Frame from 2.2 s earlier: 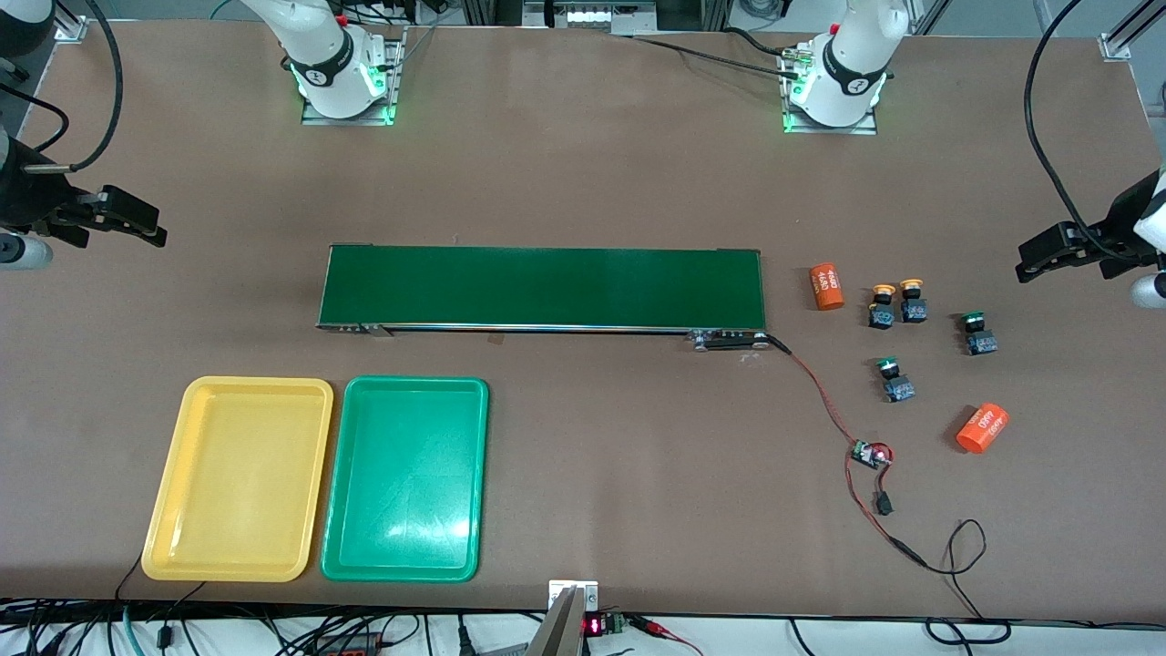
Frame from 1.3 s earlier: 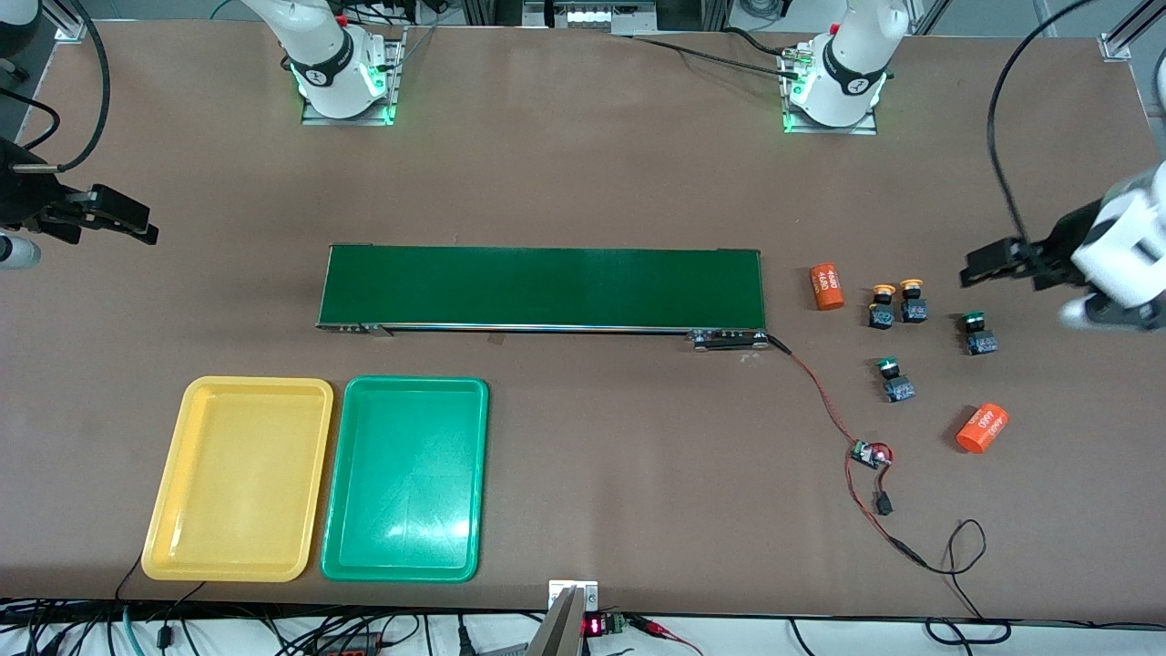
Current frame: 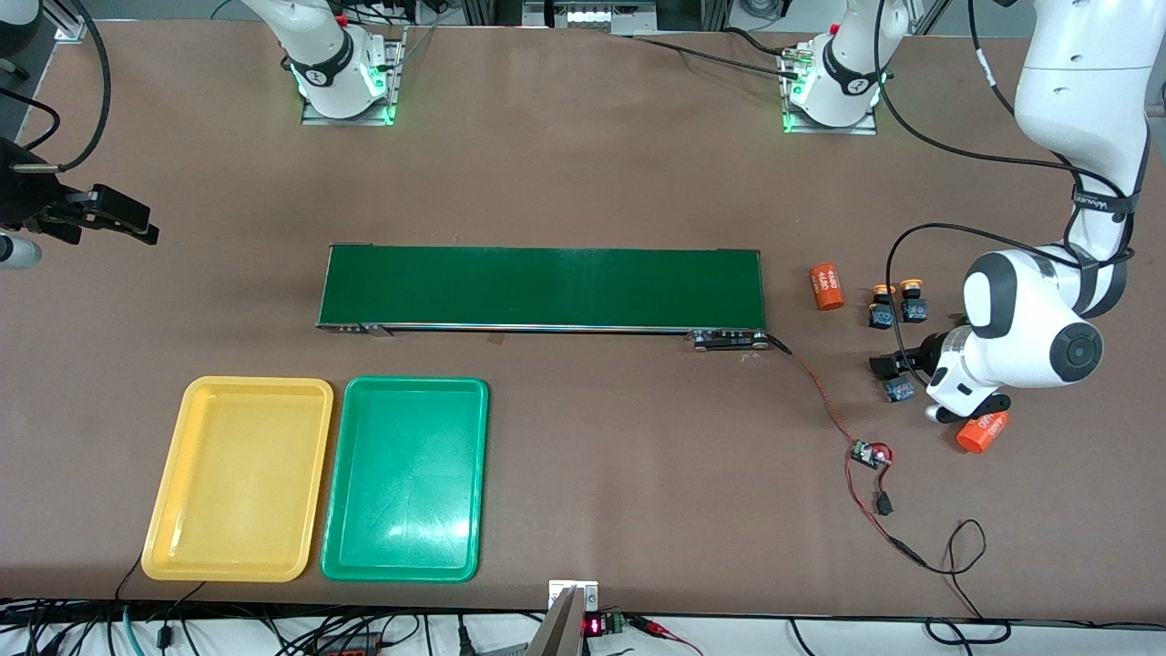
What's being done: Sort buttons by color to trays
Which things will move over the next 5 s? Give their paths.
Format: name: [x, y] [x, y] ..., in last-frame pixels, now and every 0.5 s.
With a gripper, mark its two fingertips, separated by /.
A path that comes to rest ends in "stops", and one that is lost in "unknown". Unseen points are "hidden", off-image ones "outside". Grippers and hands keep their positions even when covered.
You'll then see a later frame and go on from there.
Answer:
green-capped push button: [895, 379] [894, 379] [893, 379] [882, 372] [843, 350] [761, 300] [730, 272] [718, 272] [714, 281] [709, 288] [698, 290]
robot's left gripper: [872, 363]/[916, 354] [870, 376]/[911, 360] [876, 381]/[913, 366] [880, 377]/[895, 371] [825, 340]/[842, 339] [750, 296]/[767, 300] [728, 268]/[745, 272] [714, 272]/[731, 275] [712, 277]/[728, 279] [722, 285]/[767, 291] [825, 333]/[876, 326]
robot's right gripper: [82, 238]/[153, 238] [81, 239]/[152, 239] [81, 239]/[152, 239] [80, 239]/[151, 239] [80, 239]/[151, 239] [75, 239]/[148, 240] [76, 240]/[150, 240] [77, 247]/[151, 247] [100, 262]/[169, 261] stops

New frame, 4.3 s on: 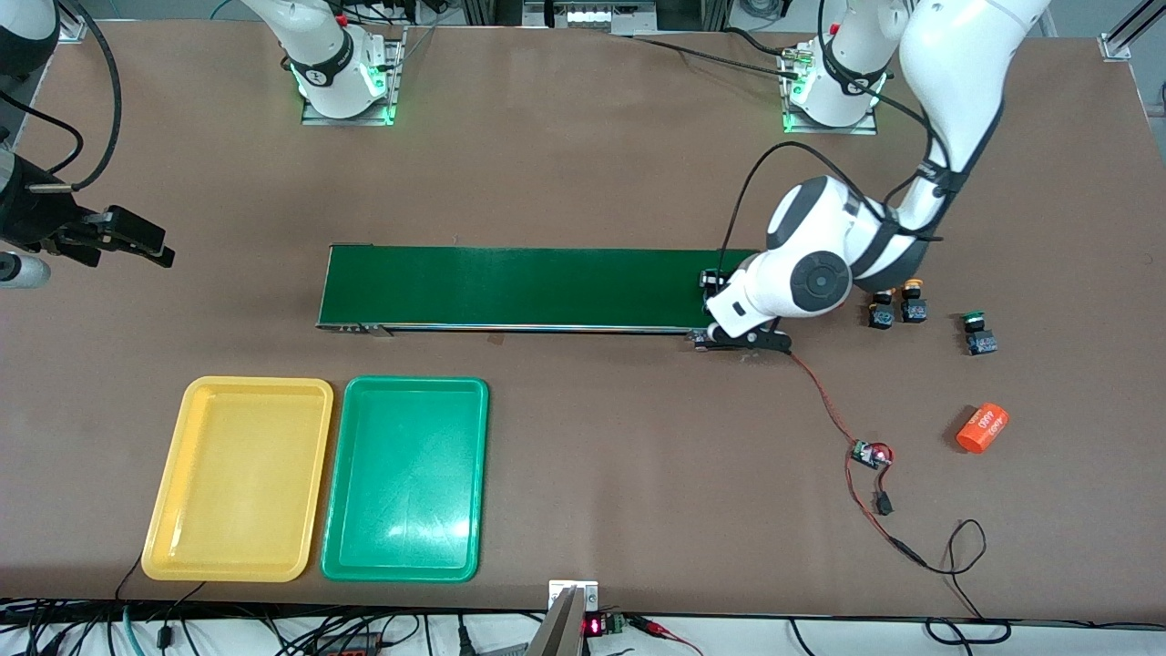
green-capped push button: [712, 288] [701, 290] [690, 292] [679, 292] [667, 292] [655, 292] [643, 292] [632, 292] [621, 292] [608, 292] [597, 291]
orange cylinder: hidden hidden [827, 286] [827, 286] [827, 286] [826, 286] [824, 288] [819, 303] [803, 311] [742, 288] [723, 288]
robot's left gripper: [708, 283]/[740, 288] [789, 312]/[843, 311] [838, 347]/[883, 337] [839, 325]/[884, 315] [827, 309]/[872, 302] [806, 297]/[849, 291] [807, 283]/[833, 280] [808, 294]/[832, 293] [802, 290]/[822, 309] [749, 278]/[756, 302] [732, 276]/[731, 300]
robot's right gripper: [99, 261]/[168, 261] [96, 258]/[164, 260] [79, 252]/[152, 252] [84, 252]/[151, 253] [78, 253]/[148, 254] [109, 256]/[178, 255] [141, 240]/[203, 236] [207, 214]/[265, 215] [335, 226]/[392, 228] [407, 261]/[460, 264] [434, 267]/[485, 268]

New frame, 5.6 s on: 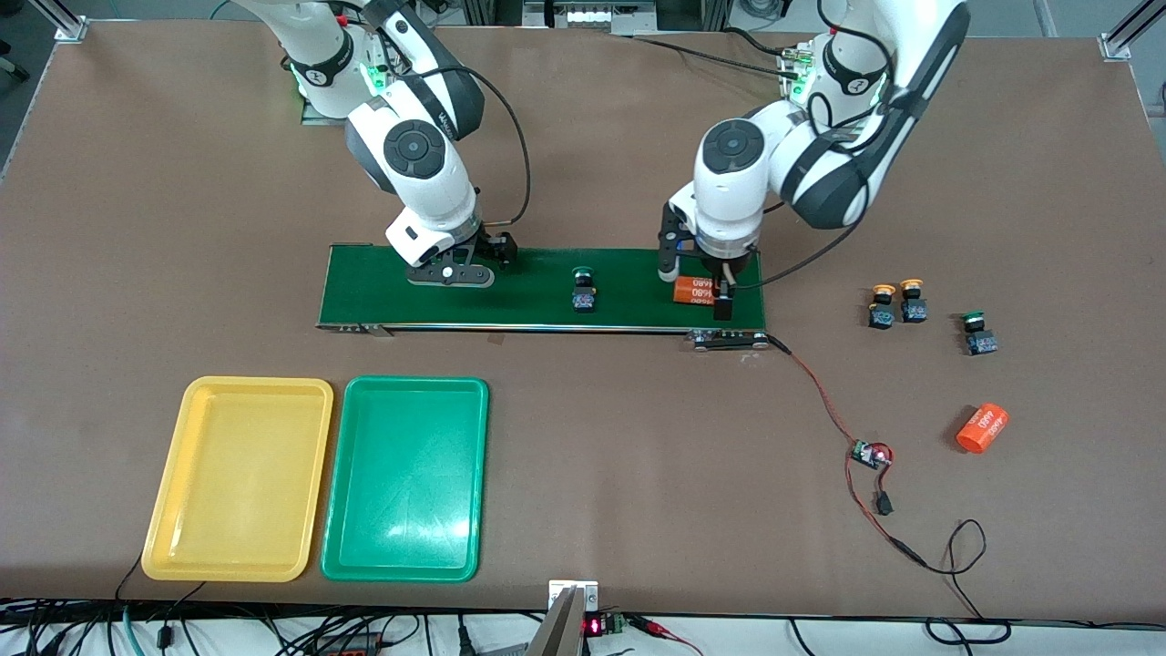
green-capped push button: [583, 290] [573, 290] [562, 290] [553, 289] [547, 289] [542, 288] [535, 289] [527, 291] [480, 320] [388, 384] [388, 447]
orange cylinder: [698, 290] [688, 290] [677, 290] [666, 289] [656, 289] [646, 288] [636, 288] [626, 288] [617, 287] [606, 286] [595, 286]
yellow-capped push button: [882, 306] [882, 306] hidden hidden hidden [860, 297] [831, 291] [783, 281] [745, 278] [721, 284] [714, 286]
robot's left gripper: [722, 270]/[721, 315] [843, 303]/[868, 348] [855, 292]/[902, 314] [868, 299]/[916, 310] [861, 305]/[907, 315] [852, 305]/[896, 313] [858, 305]/[879, 309] [795, 295]/[815, 301] [725, 281]/[744, 286] [708, 290]/[737, 298] [797, 298]/[846, 302]
robot's right gripper: [450, 264]/[500, 266] [467, 275]/[516, 278] [489, 295]/[538, 300] [489, 299]/[538, 304] [489, 299]/[538, 304] [489, 299]/[538, 304] [494, 296]/[541, 300] [507, 300]/[527, 302] [478, 318]/[496, 322] [370, 406]/[390, 407] [379, 465]/[397, 465]

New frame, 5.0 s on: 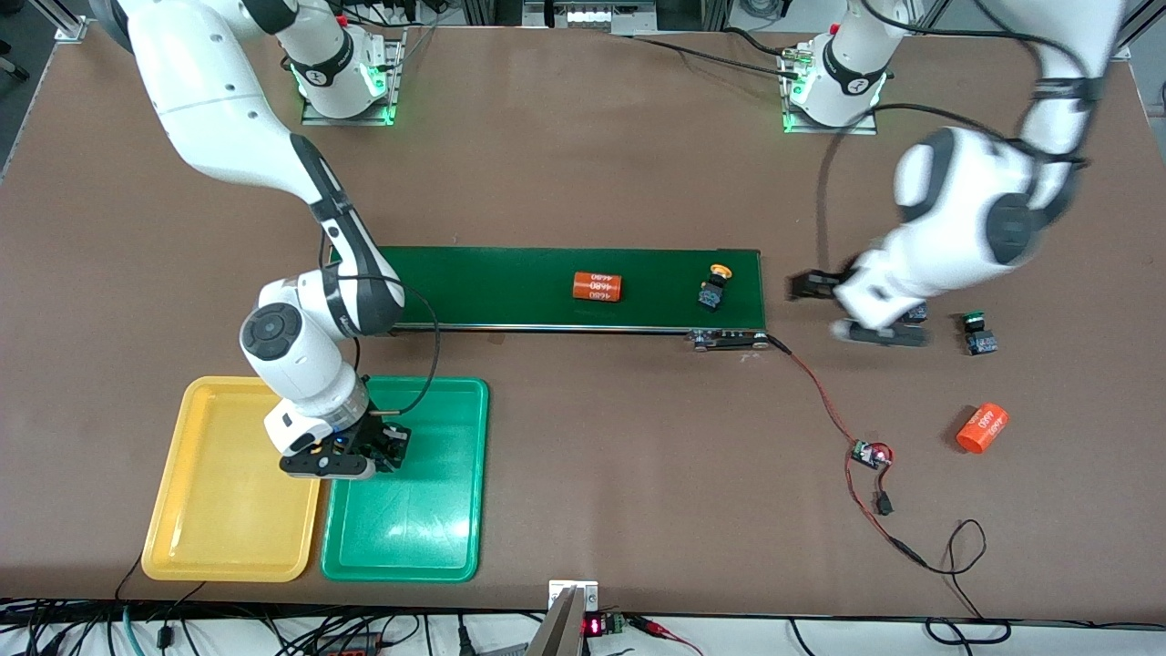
orange cylinder: [596, 286] [587, 286] [576, 286] [565, 286] [555, 286] [545, 286] [535, 286] [525, 286] [515, 284] [505, 282] [495, 282]
yellow-capped push button: [714, 286] [703, 286] [693, 286] [683, 286] [673, 286] [663, 286] [652, 286] [642, 286] [631, 286] [622, 286] [611, 286]
yellow-capped push button: [913, 301] [913, 301] [913, 301] [913, 301] [911, 301] [907, 302] [852, 288] [768, 278] [724, 282] [709, 286] [703, 286]
robot's left gripper: [792, 297]/[841, 302] [888, 302]/[934, 299] [914, 314]/[962, 313] [898, 313]/[944, 313] [882, 304]/[924, 304] [898, 306]/[918, 307] [848, 296]/[870, 299] [750, 279]/[772, 282] [713, 290]/[734, 293] [710, 304]/[755, 310] [839, 339]/[892, 342]
robot's right gripper: [378, 464]/[396, 465] [382, 469]/[401, 470] [370, 467]/[413, 469] [370, 435]/[421, 436] [350, 323]/[404, 323] [378, 265]/[430, 271] [403, 270]/[453, 275] [408, 273]/[459, 276] [408, 273]/[459, 276] [400, 268]/[452, 271] [398, 267]/[450, 271]

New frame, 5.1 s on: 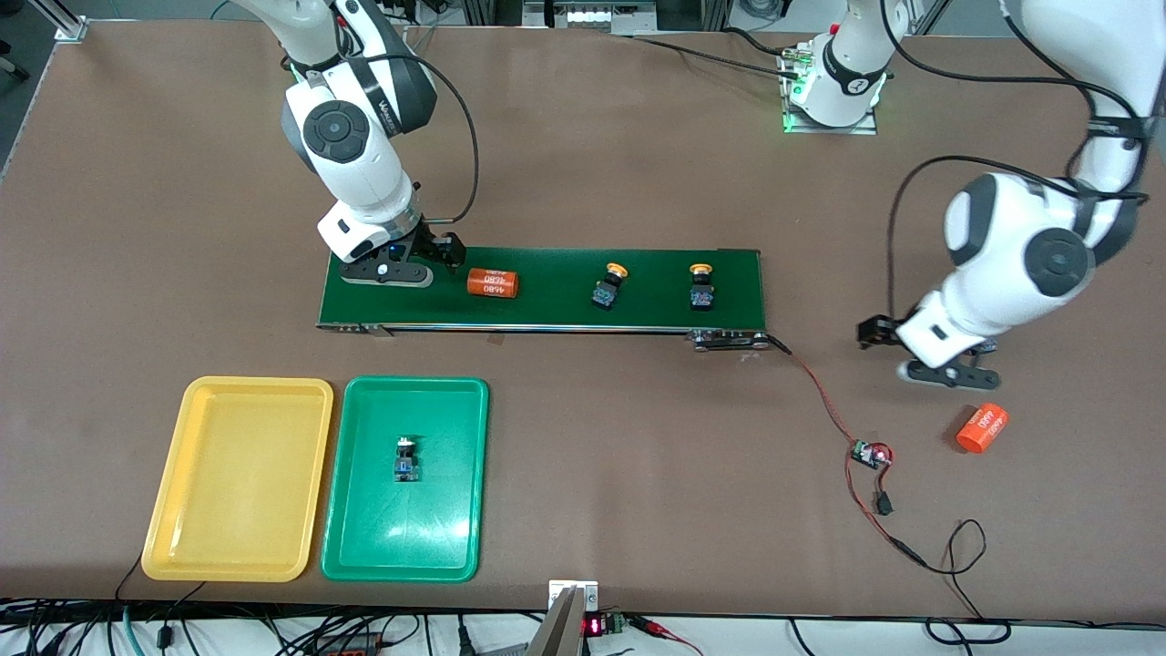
orange cylinder: [492, 282] [482, 282] [472, 283] [462, 283] [451, 282] [441, 282] [431, 282] [422, 281] [413, 281] [403, 281] [393, 281]
yellow-capped push button: [609, 286] [598, 286] [589, 285] [578, 284] [568, 284] [558, 284] [549, 284] [540, 282] [542, 280] [537, 281] [464, 312]
yellow-capped push button: [701, 286] [691, 286] [681, 286] [671, 286] [660, 286] [651, 286] [641, 286] [631, 286] [622, 286] [612, 285] [602, 284]
orange cylinder: [982, 428] [982, 428] [982, 428] [982, 428] [982, 428] [978, 424] [933, 415] [856, 399] [786, 349] [731, 299] [708, 280]
robot's left gripper: [869, 346]/[922, 353] [935, 366]/[985, 387] [946, 388]/[987, 426] [976, 401]/[1014, 443] [965, 402]/[1001, 443] [961, 410]/[982, 434] [957, 408]/[974, 430] [851, 388]/[860, 415] [783, 334]/[784, 361] [726, 286]/[720, 312] [718, 265]/[710, 289]
robot's right gripper: [398, 268]/[450, 271] [399, 267]/[450, 271] [428, 266]/[479, 267] [468, 260]/[518, 262] [480, 258]/[530, 262] [492, 271]/[540, 279] [492, 275]/[540, 287] [494, 275]/[541, 286] [499, 280]/[546, 292] [512, 287]/[537, 294] [484, 311]/[505, 314]

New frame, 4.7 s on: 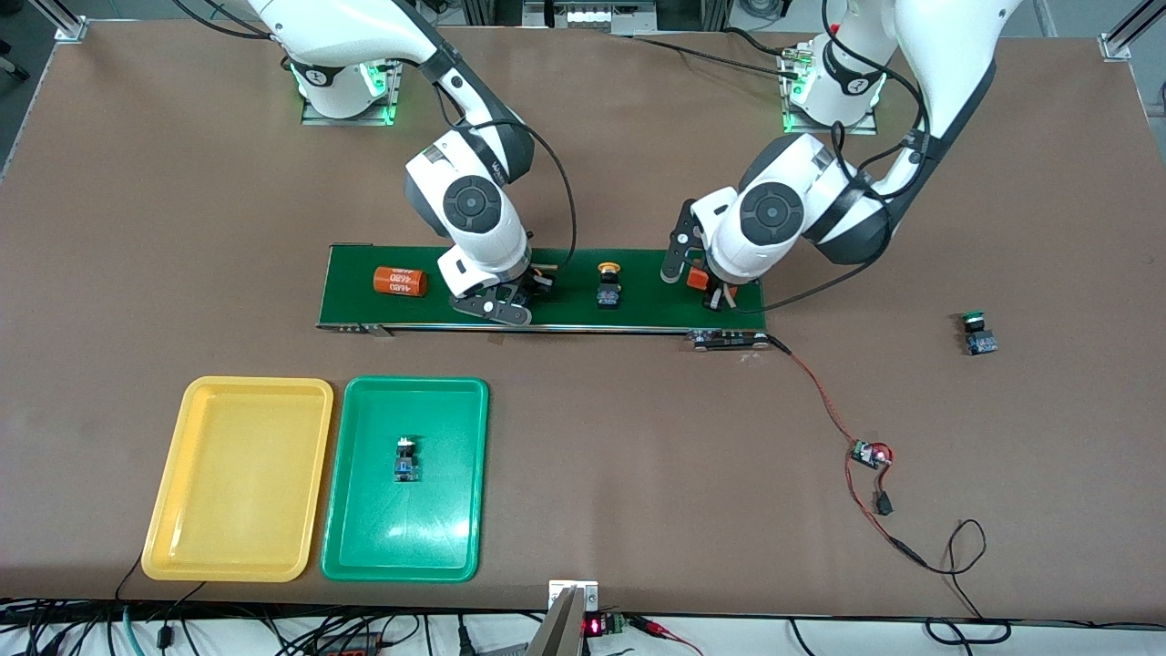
orange cylinder: [399, 281] [389, 281] [379, 281] [369, 281] [359, 281] [350, 281] [341, 281] [331, 282] [307, 283] [281, 284] [281, 284]
yellow-capped push button: [532, 282] [419, 332] [297, 374] [226, 420] [222, 445] [234, 450] stops
yellow-capped push button: [609, 284] [598, 284] [589, 284] [578, 284] [568, 284] [558, 284] [548, 284] [538, 284] [528, 284] [518, 284] [510, 283]
orange cylinder: [707, 279] [709, 281] [708, 283] [701, 284] [690, 284] [679, 284] [669, 284] [658, 284] [648, 284] [638, 284] [627, 284]
green-capped push button: [978, 333] [978, 333] [978, 333] hidden hidden [978, 333] [978, 333] [978, 333] [981, 336] [967, 335] [869, 302]
robot's left gripper: [717, 269]/[709, 294] [718, 269]/[709, 293] [759, 283]/[751, 330] [864, 315]/[877, 364] [932, 322]/[969, 358] [964, 343]/[1012, 349] [975, 334]/[1020, 330] [968, 331]/[1012, 326] [951, 327]/[980, 325] [967, 334]/[985, 335] [867, 308]/[886, 313]
robot's right gripper: [512, 290]/[532, 295] [432, 343]/[454, 346] [269, 385]/[293, 384] [209, 423]/[233, 421] [214, 453]/[237, 451] [193, 457]/[248, 452] [220, 405]/[276, 404] [254, 305]/[313, 307] [391, 247]/[446, 255] [455, 265]/[505, 272] [462, 270]/[511, 277]

